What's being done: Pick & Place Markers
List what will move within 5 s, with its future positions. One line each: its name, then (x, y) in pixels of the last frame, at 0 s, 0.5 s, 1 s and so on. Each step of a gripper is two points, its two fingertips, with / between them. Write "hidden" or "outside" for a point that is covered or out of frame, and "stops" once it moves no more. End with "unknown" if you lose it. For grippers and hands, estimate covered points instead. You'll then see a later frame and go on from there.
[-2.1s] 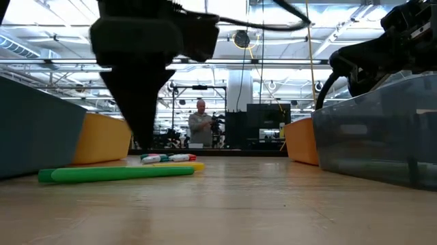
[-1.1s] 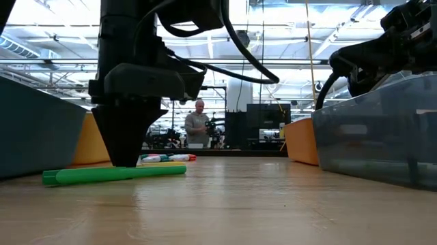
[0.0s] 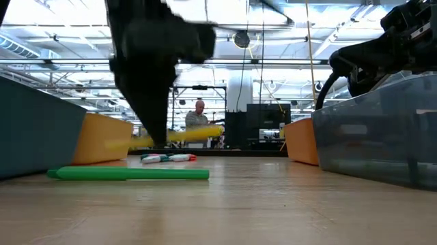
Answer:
yellow marker: (164, 139) (115, 59) (37, 36) (9, 57) (11, 61) hidden hidden hidden hidden hidden hidden
robot's left gripper: (150, 143)/(151, 143) (126, 53)/(127, 51) outside outside outside outside (61, 58)/(64, 55) (133, 46)/(134, 40) (187, 5)/outside (181, 3)/outside (159, 54)/(159, 44)

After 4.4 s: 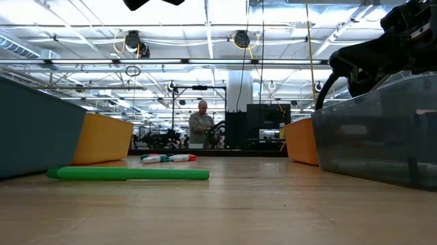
green marker: (128, 174) (128, 174) (128, 174) (128, 174) (128, 174) (129, 174) (132, 174) (128, 173) (128, 173) (128, 173) (139, 154)
robot's left gripper: (181, 2)/outside (165, 41)/(165, 31) (153, 86)/(152, 79) (154, 96)/(151, 92) (143, 145)/(141, 146) (125, 163)/(123, 166) (137, 164)/(133, 166) (127, 186)/(122, 190) (130, 187)/(126, 192) (128, 189)/(127, 190) (134, 182)/(132, 183)

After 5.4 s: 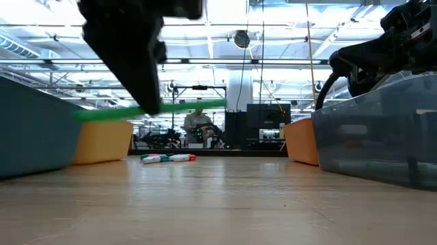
green marker: (150, 110) (87, 80) (31, 55) (21, 65) hidden hidden hidden hidden hidden hidden hidden
robot's left gripper: (158, 111)/(157, 111) (120, 41)/(119, 39) (21, 59)/(23, 58) outside outside outside outside/(12, 101) (91, 63)/(95, 47) outside outside outside

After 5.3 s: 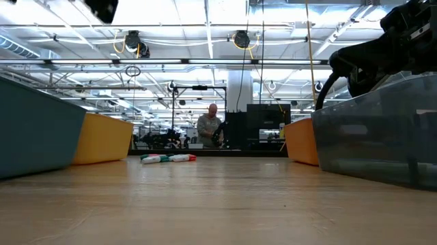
robot's left gripper: outside (100, 3)/outside (101, 36)/(83, 19) (100, 49)/(82, 35) (100, 50)/(82, 38) (100, 50)/(82, 38) (99, 20)/(81, 7) (96, 7)/outside (146, 43)/(148, 32) (180, 110)/(191, 107) (153, 141)/(169, 140)

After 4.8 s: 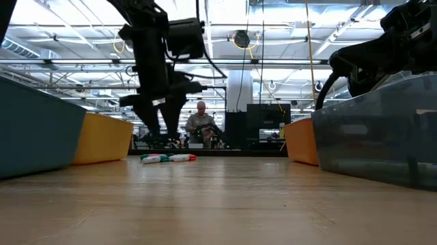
white marker with green cap: (156, 159) (157, 159) (158, 159) (159, 159) (161, 159) (164, 160) stops
robot's left gripper: (161, 137)/(176, 135) (150, 147)/(167, 146) (154, 159)/(171, 158) (155, 158)/(169, 158) (163, 157)/(164, 157) (161, 159)/(166, 158) (180, 107)/(184, 105) (213, 53)/(213, 53) (183, 126)/(192, 126) (162, 139)/(175, 143) (154, 157)/(166, 162)

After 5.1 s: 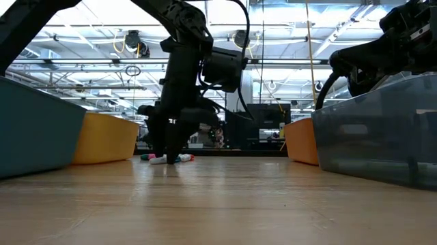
white marker with green cap: (165, 160) (174, 161) (185, 143) (161, 83) (116, 86) (92, 114) hidden hidden hidden hidden hidden
robot's left gripper: (159, 160)/(171, 164) (172, 164)/(175, 164) (175, 154)/(177, 155) (162, 86)/(164, 86) (117, 82)/(119, 82) (81, 118)/(86, 119) (81, 115)/(92, 117) (155, 81)/(164, 77) (167, 105)/(176, 103) (169, 146)/(177, 145) (162, 149)/(171, 150)

